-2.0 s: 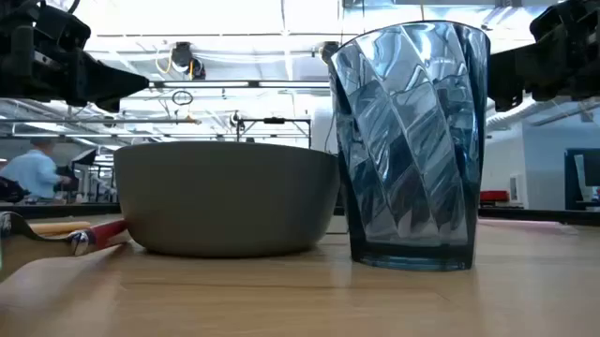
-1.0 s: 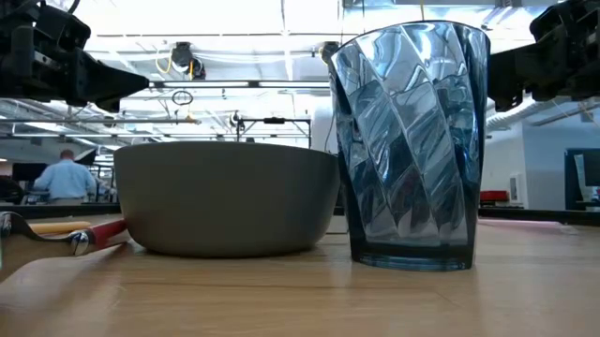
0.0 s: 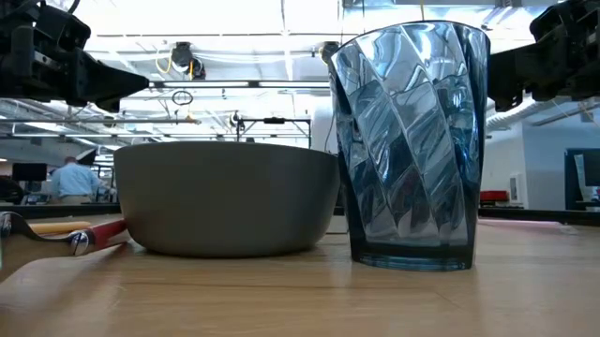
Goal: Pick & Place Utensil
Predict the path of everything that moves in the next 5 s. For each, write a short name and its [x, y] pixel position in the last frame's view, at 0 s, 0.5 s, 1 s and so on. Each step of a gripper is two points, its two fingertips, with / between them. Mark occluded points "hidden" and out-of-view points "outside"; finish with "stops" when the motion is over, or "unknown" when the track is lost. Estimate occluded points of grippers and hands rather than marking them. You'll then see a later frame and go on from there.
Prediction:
robot's left gripper: [149, 84]/[147, 82] [149, 84]/[147, 82] [149, 84]/[147, 82] [149, 77]/[147, 75] [149, 61]/[147, 57] [154, 69]/[152, 66] [157, 86]/[157, 83] [155, 73]/[154, 71] [152, 69]/[150, 66] [166, 48]/[160, 39] [168, 57]/[160, 45]
robot's right gripper: [479, 81]/[463, 94] [479, 81]/[463, 94] [479, 80]/[463, 93] [479, 69]/[463, 86] [479, 67]/[463, 87] [479, 67]/[463, 87] [478, 67]/[463, 88] [478, 70]/[463, 90] [479, 65]/[463, 85] [482, 56]/[464, 77] [476, 66]/[467, 77]

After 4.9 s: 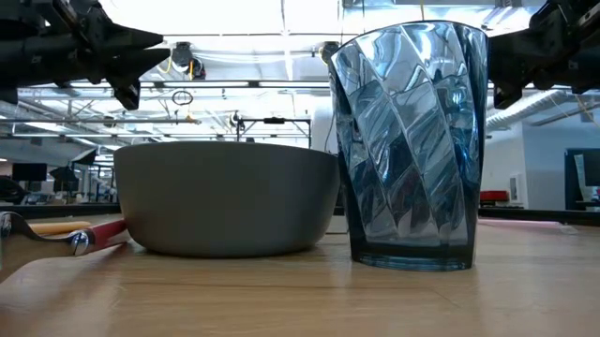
gray bowl: [228, 198] [228, 198] [228, 198] [228, 198] [228, 198] [228, 198] [228, 198] [206, 197] [188, 194] [214, 164] [249, 145]
fork with red handle: [51, 243] [51, 243] [51, 243] [51, 243] [51, 243] [51, 243] [51, 243] [37, 249] [24, 259] [21, 264] [21, 264]
robot's left gripper: [170, 53]/[163, 41] [196, 55]/[188, 45] [218, 112]/[213, 105] [234, 137]/[228, 129] [242, 168]/[238, 161] [235, 177]/[228, 168] [226, 193]/[220, 185] [221, 193]/[218, 190] [222, 192]/[222, 192] [232, 184]/[232, 184] [260, 145]/[260, 145]
robot's right gripper: [477, 63]/[467, 75] [466, 88]/[458, 99] [464, 97]/[456, 107] stops

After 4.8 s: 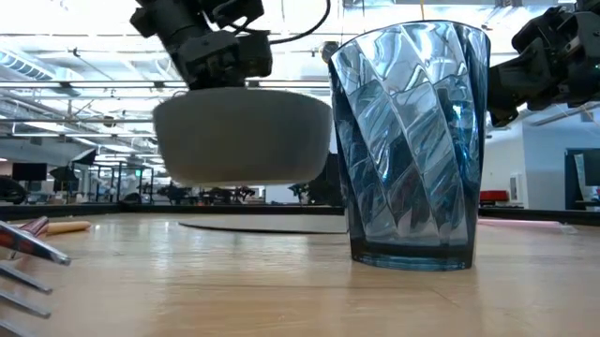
gray bowl: [243, 137] [257, 157] [272, 176] [278, 187] [279, 191] [279, 196] [278, 200] [279, 200] stops
robot's left gripper: [252, 153]/[252, 153] [258, 153]/[258, 153] [271, 164]/[271, 164] [266, 186]/[266, 186] [268, 184]/[268, 184] [265, 187]/[266, 186] [264, 201]/[265, 201] [269, 198]/[273, 196] [272, 196]/[278, 193] [278, 192]/[284, 189] [283, 188]/[286, 186]
robot's right gripper: [464, 99]/[456, 109] [464, 104]/[456, 114] [464, 106]/[456, 115] [464, 107]/[456, 116] [464, 107]/[456, 117] [464, 107]/[456, 117] [466, 115]/[457, 124] stops

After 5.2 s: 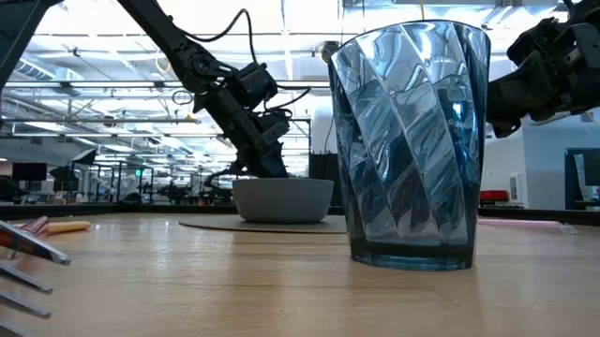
spoon with yellow handle: [45, 228] [45, 228] [45, 228] [45, 228] [45, 228] [44, 228] [39, 228] [32, 228] [41, 223] [49, 221] [51, 224]
robot's left gripper: [283, 185]/[288, 183] [259, 101]/[262, 93] [183, 70]/[185, 58] [106, 141]/[111, 136] [87, 166]/[101, 158] [60, 213]/[76, 210] [48, 231]/[66, 230] [12, 231]/[32, 234] [31, 229]/[34, 230] [68, 226]/[70, 227] [57, 230]/[64, 232]
robot's right gripper: [465, 115]/[457, 125] [465, 114]/[457, 123] [465, 114]/[457, 123] [485, 100]/[468, 111] [482, 87]/[466, 99] [480, 107]/[464, 117] [479, 107]/[463, 117] [479, 105]/[463, 116] [478, 104]/[463, 114] [478, 104]/[463, 115] [477, 114]/[462, 124]

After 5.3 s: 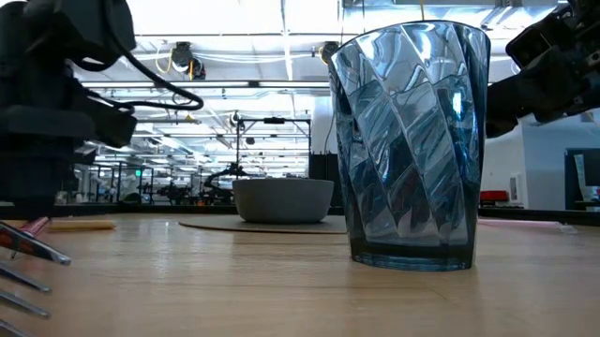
spoon with yellow handle: [52, 226] [54, 227] [54, 227] [63, 225] [84, 216] [113, 186] [195, 128] [268, 104] [287, 120] [283, 140] [276, 151]
robot's left gripper: [7, 234]/[9, 237] outside outside [25, 233]/[25, 234] [69, 223]/[70, 223] [125, 190]/[127, 189] [218, 120]/[220, 118] [281, 82]/[283, 79] [297, 114]/[299, 112] [281, 140]/[284, 137] [275, 143]/[279, 140]
robot's right gripper: [477, 115]/[462, 125] [475, 107]/[460, 118] [475, 105]/[460, 116] [475, 105]/[460, 116] [475, 105]/[460, 116] [475, 103]/[460, 114] [475, 103]/[460, 114] [475, 103]/[460, 114] [476, 108]/[461, 119] [475, 112]/[460, 123] [474, 107]/[459, 118]

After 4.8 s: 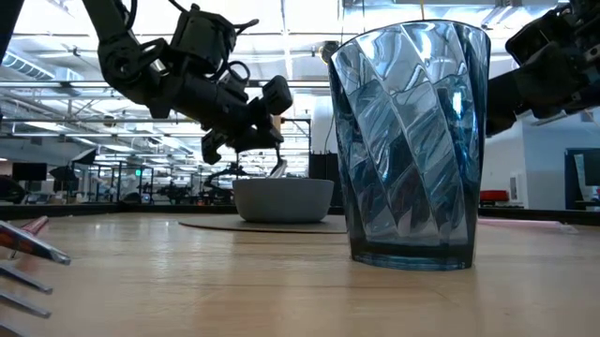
spoon with yellow handle: [277, 146] [275, 157] [275, 162] [278, 170] [281, 177] [292, 189] [299, 191] stops
robot's left gripper: [277, 141]/[281, 138] [276, 152]/[280, 149] [275, 156]/[280, 154] [289, 161]/[292, 159] [282, 173]/[287, 171] [277, 173]/[286, 169] [277, 170]/[287, 167] [265, 126]/[271, 125] [209, 97]/[209, 94] [147, 75]/[129, 58] [69, 128]/[27, 102]
robot's right gripper: [475, 110]/[460, 120] [469, 110]/[456, 120] [469, 109]/[456, 118] [468, 109]/[456, 119] [469, 114]/[456, 123] [469, 114]/[456, 124] [469, 114]/[456, 124] [469, 117]/[456, 127] [466, 104]/[454, 115] [455, 98]/[446, 108] [455, 100]/[446, 110]

